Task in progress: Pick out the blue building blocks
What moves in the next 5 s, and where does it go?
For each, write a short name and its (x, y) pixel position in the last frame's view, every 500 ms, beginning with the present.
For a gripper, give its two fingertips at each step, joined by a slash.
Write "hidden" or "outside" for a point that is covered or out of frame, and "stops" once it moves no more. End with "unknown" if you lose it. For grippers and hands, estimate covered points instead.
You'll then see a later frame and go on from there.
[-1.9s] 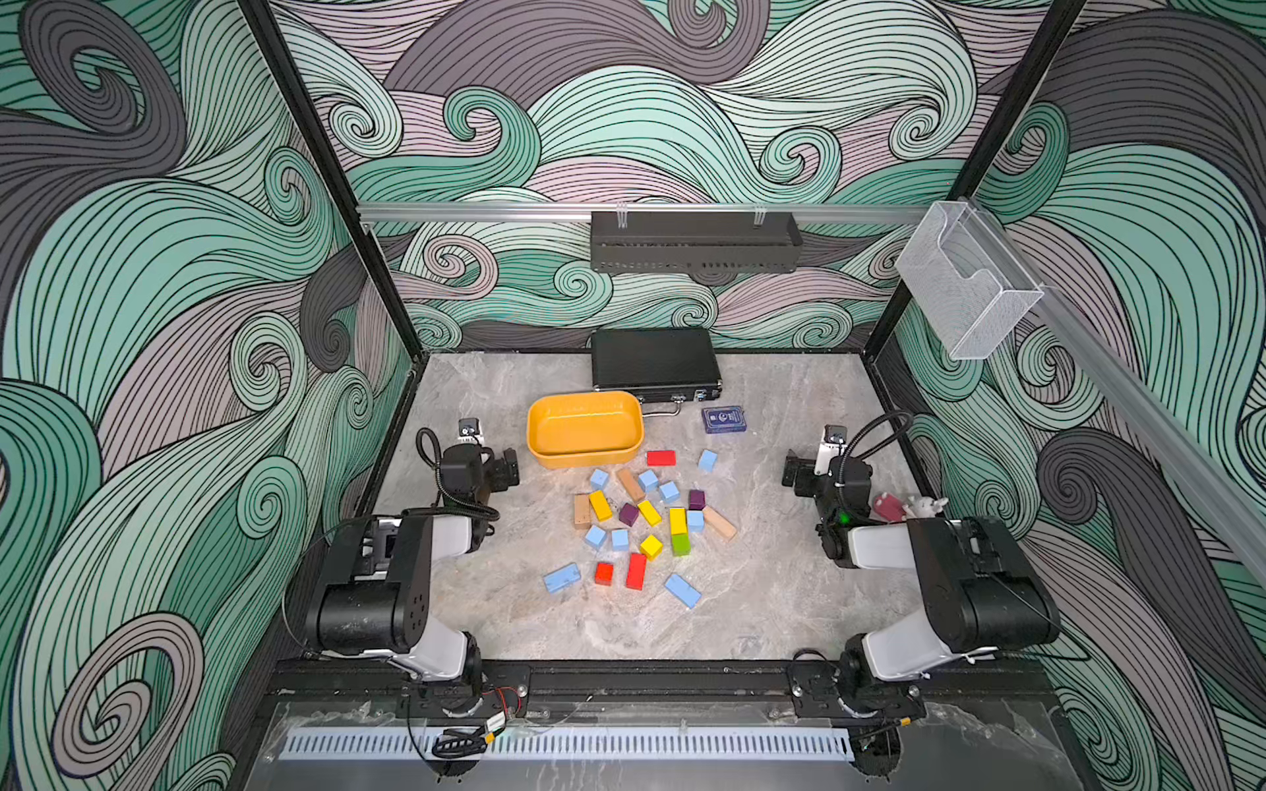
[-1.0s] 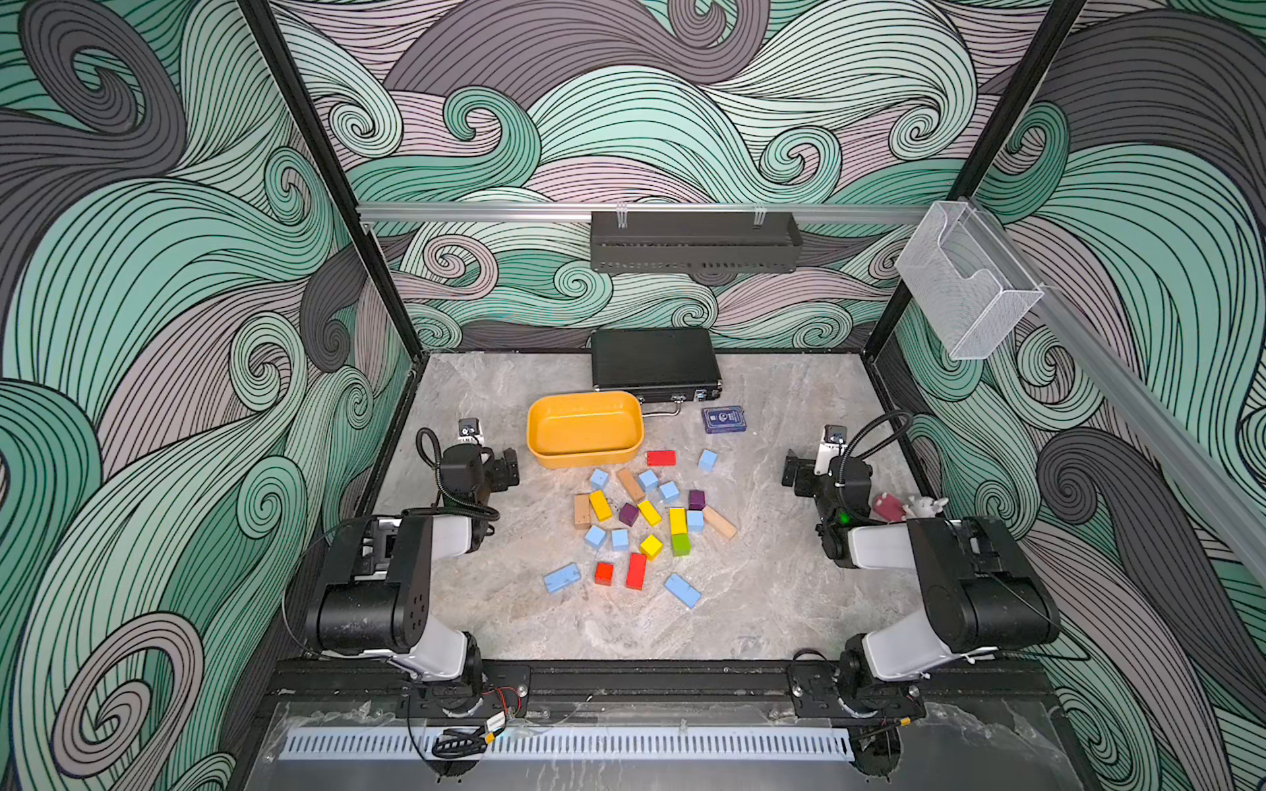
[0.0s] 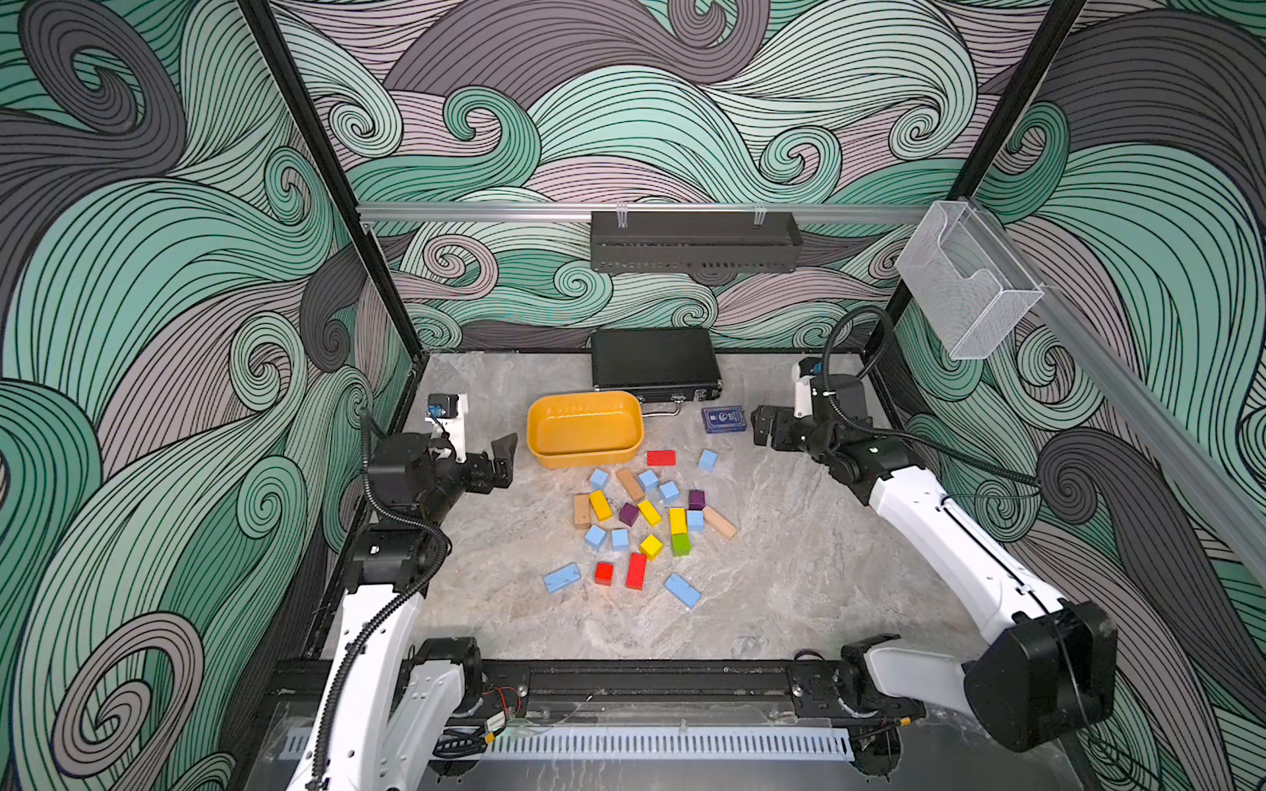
small light blue cube: (708, 459) (708, 459) (708, 459) (708, 459) (711, 460) (713, 461) (715, 459) (706, 447) (680, 424) hidden hidden
robot's left gripper: (461, 432)/(515, 437) (491, 467)/(539, 475) (510, 468)/(555, 477) (524, 470)/(567, 480) (525, 471)/(569, 482) (524, 471)/(568, 481) (520, 472)/(565, 482) (507, 455)/(556, 465) (486, 449)/(539, 453) (485, 466)/(537, 465) (489, 468)/(539, 465)
robot's right gripper: (753, 417)/(802, 419) (726, 453)/(769, 459) (703, 444)/(740, 452) (698, 448)/(729, 453) (701, 456)/(729, 461) (705, 457)/(723, 460) (708, 462)/(722, 464) (708, 444)/(722, 446) (675, 425)/(688, 423) (634, 427)/(646, 424) (622, 424)/(634, 420)

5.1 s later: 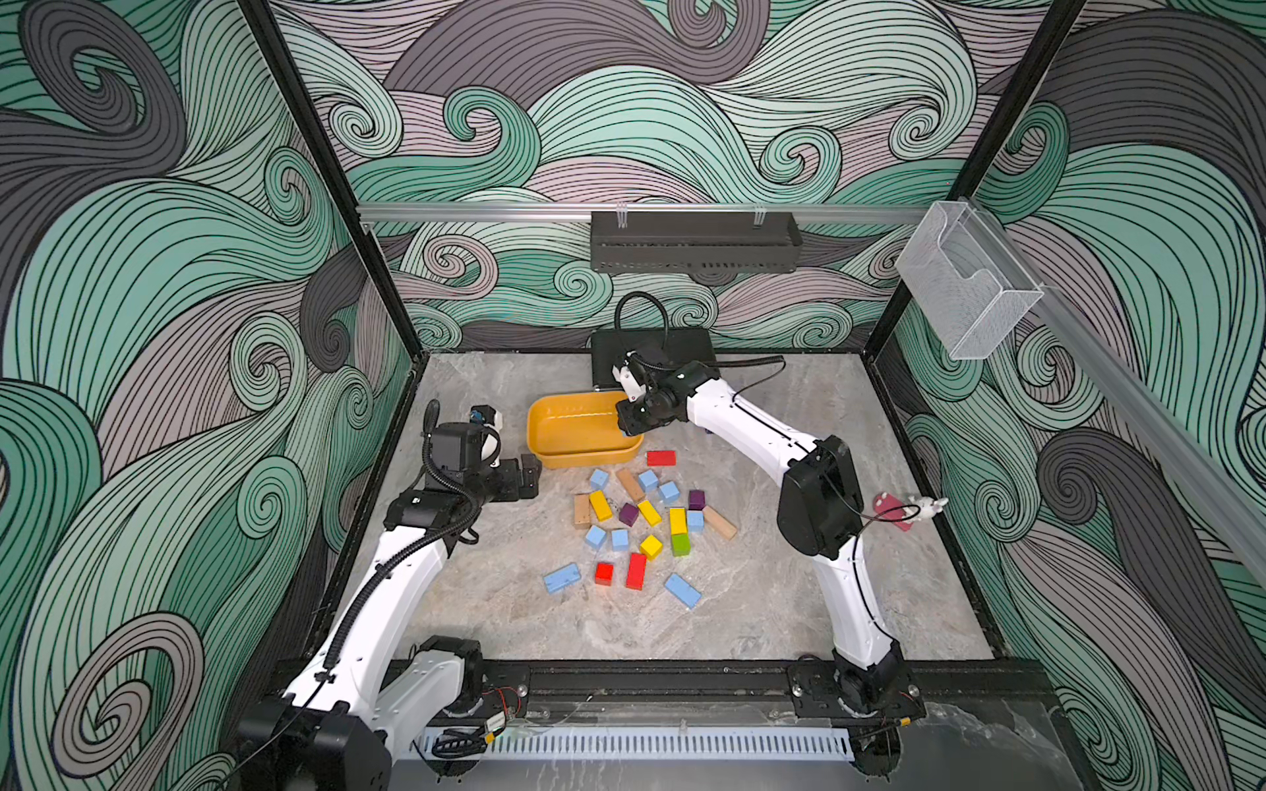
robot's left gripper: (490, 468)/(539, 466) (490, 471)/(539, 468) (488, 475)/(538, 472) (485, 483)/(536, 481) (480, 485)/(532, 484) (490, 466)/(541, 474) (516, 470)/(562, 485) (549, 488)/(591, 508) (564, 494)/(606, 515) stops
robot's right gripper: (621, 424)/(633, 420) (614, 429)/(626, 424) (613, 435)/(625, 430) (609, 439)/(629, 431) (602, 434)/(633, 423) (621, 429)/(663, 411) (674, 467)/(711, 456) (692, 504)/(721, 496) (684, 509)/(710, 505) (686, 516)/(710, 513) (692, 523)/(710, 520)

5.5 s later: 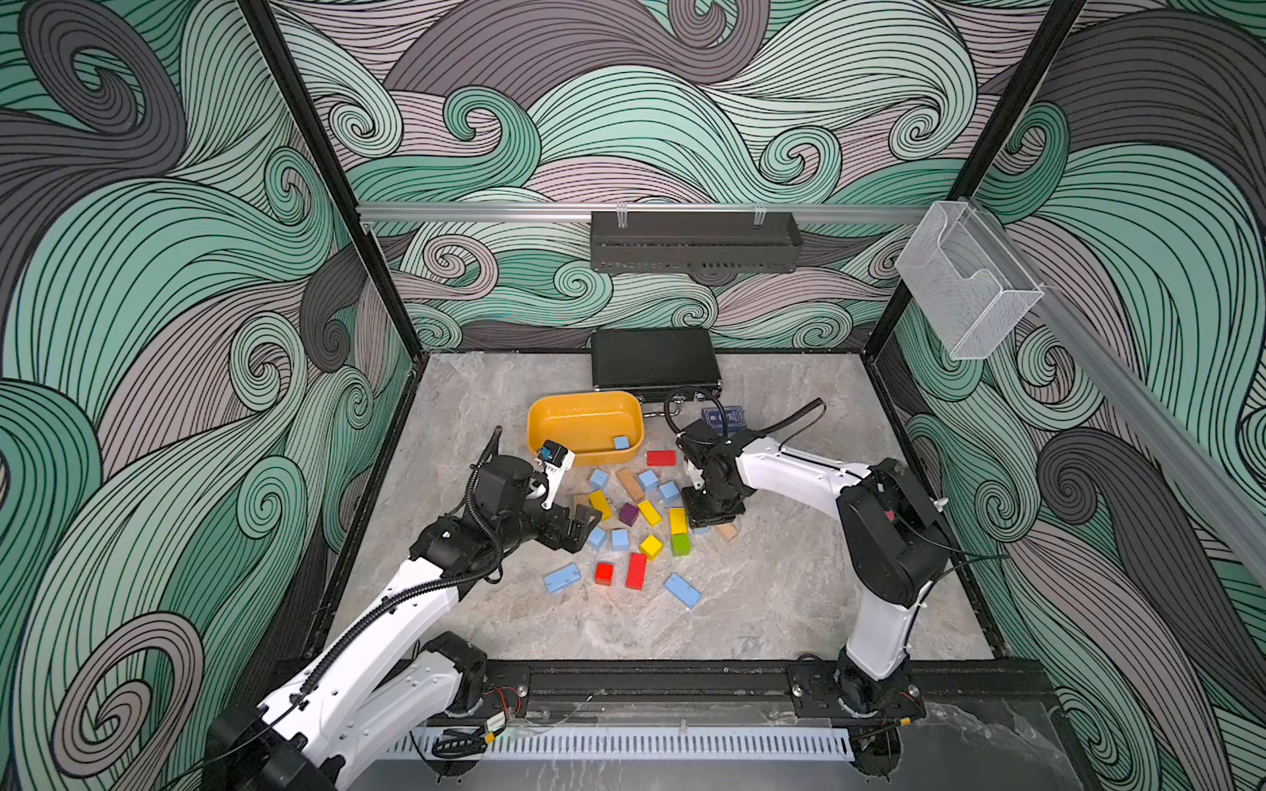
small light blue cube: (698, 518) hidden hidden hidden hidden hidden hidden hidden hidden (617, 429) (617, 429)
robot's left gripper: (557, 495)/(600, 516) (556, 495)/(599, 515) (549, 481)/(594, 502) (538, 462)/(587, 481) (519, 454)/(569, 466) (509, 461)/(558, 466) stops
robot's right gripper: (693, 526)/(706, 523) (693, 526)/(707, 523) (694, 510)/(708, 507) (673, 459)/(686, 456) (631, 435)/(644, 431) (609, 426)/(621, 422) (614, 425)/(625, 420) (616, 423)/(627, 418) (617, 423)/(628, 419) (610, 425)/(631, 419) (606, 418)/(635, 410)

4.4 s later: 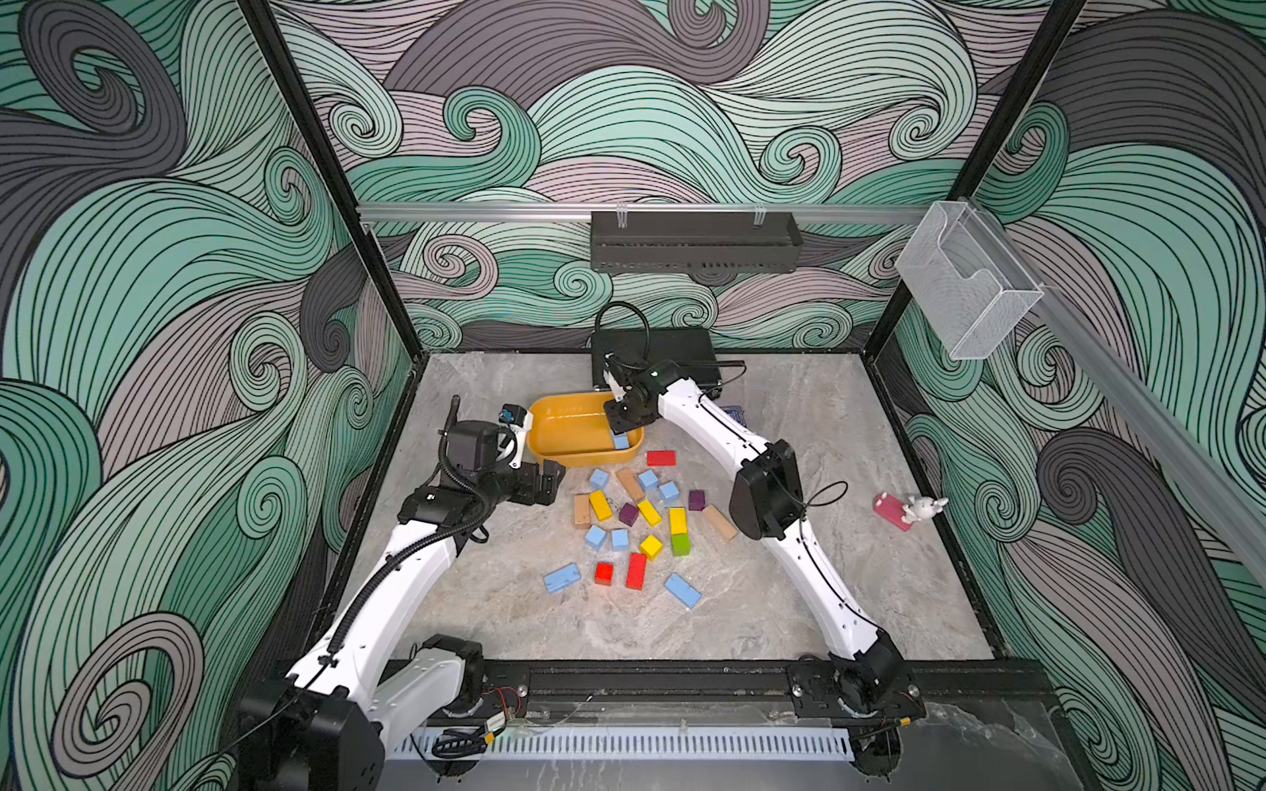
robot's left gripper: (516, 462)/(563, 470) (512, 464)/(560, 474) (514, 455)/(561, 469) (536, 461)/(581, 482) (549, 483)/(593, 508) (557, 498)/(600, 525) (554, 504)/(598, 528) (549, 502)/(594, 523) stops
robot's right gripper: (612, 424)/(631, 418) (607, 424)/(632, 417) (606, 401)/(643, 389) (627, 411)/(670, 394) (666, 453)/(708, 439) (680, 478)/(712, 469) (672, 487)/(697, 480) (660, 490)/(685, 482) (657, 496)/(682, 486) (660, 493)/(680, 486) (667, 492)/(679, 488)

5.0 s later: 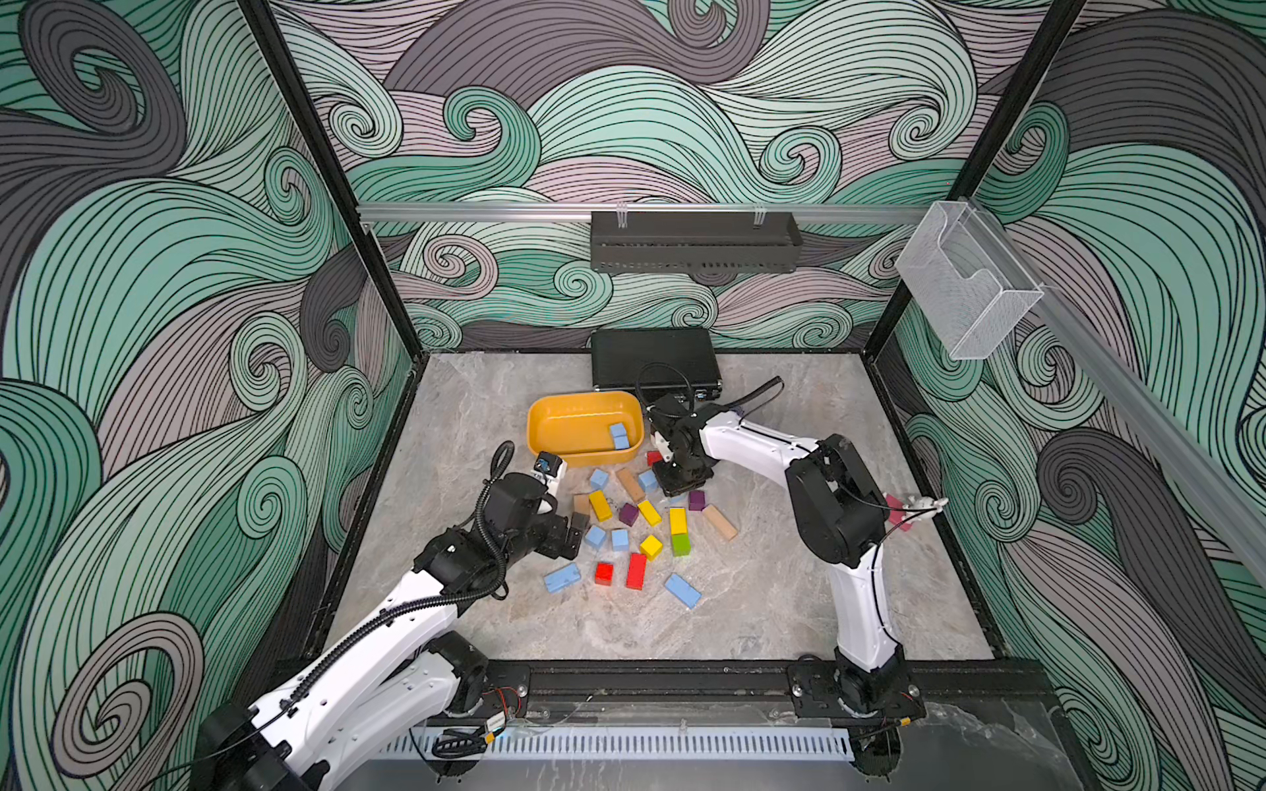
robot's left gripper: (539, 501)/(587, 519) (540, 475)/(590, 494) (511, 459)/(563, 474) (506, 459)/(556, 467) (504, 459)/(553, 463) (506, 468)/(554, 472) (505, 474)/(553, 477) (504, 478)/(552, 480) stops
robot's right gripper: (667, 493)/(680, 488) (665, 473)/(678, 468) (634, 430)/(647, 425) (609, 425)/(622, 420) (597, 424)/(609, 420) (593, 431)/(604, 426) (596, 432)/(608, 428) (598, 433)/(616, 427) (594, 425)/(615, 419) (598, 408)/(629, 399) (636, 435)/(676, 419)

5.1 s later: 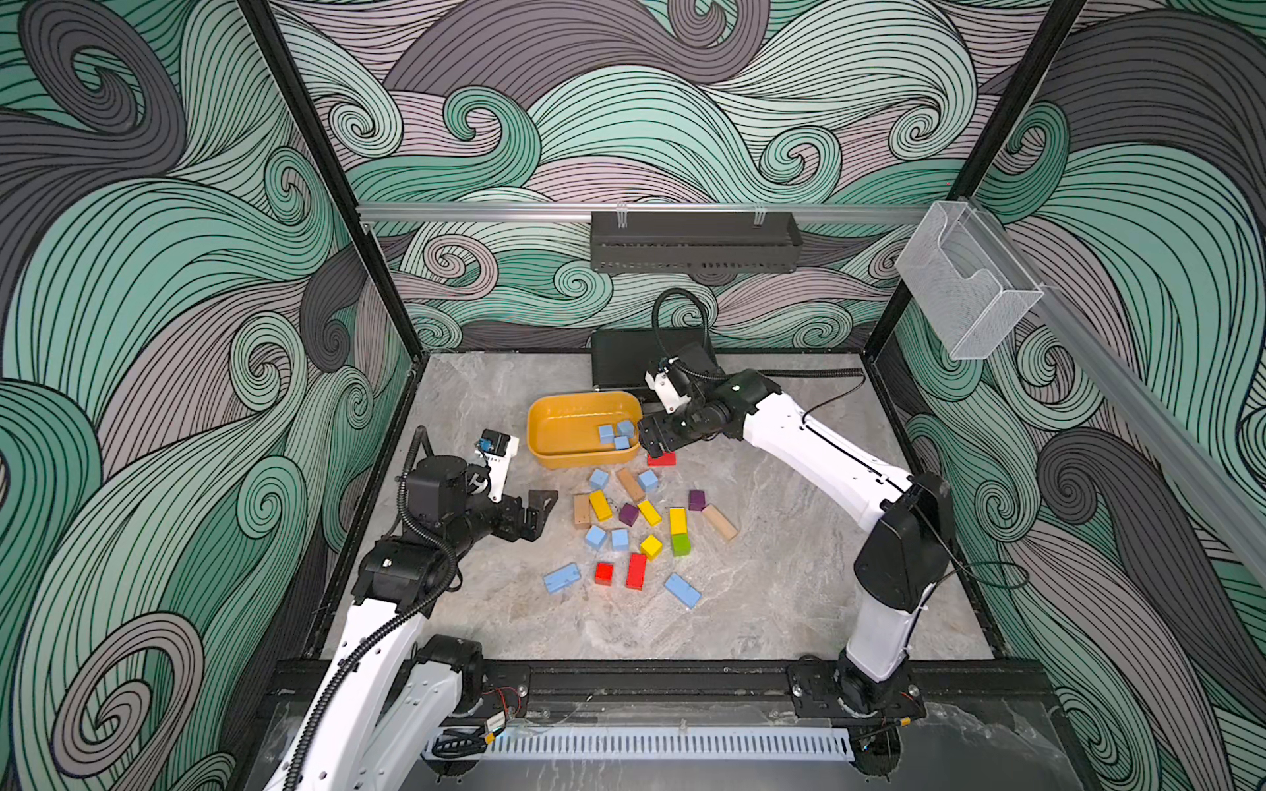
robot's left gripper: (509, 479)/(557, 495) (531, 496)/(575, 515) (546, 495)/(590, 513) (543, 491)/(588, 507) (536, 489)/(582, 503) (531, 491)/(578, 504) (529, 490)/(577, 503) (520, 462)/(571, 479) (498, 452)/(550, 461) stops
robot's right gripper: (643, 441)/(684, 425) (665, 472)/(703, 457) (662, 477)/(690, 466) (644, 475)/(668, 467) (639, 478)/(661, 470) (642, 481)/(659, 475) (647, 480)/(659, 476) (641, 452)/(653, 447) (617, 415)/(630, 412) (599, 418)/(611, 415) (588, 420)/(600, 417)

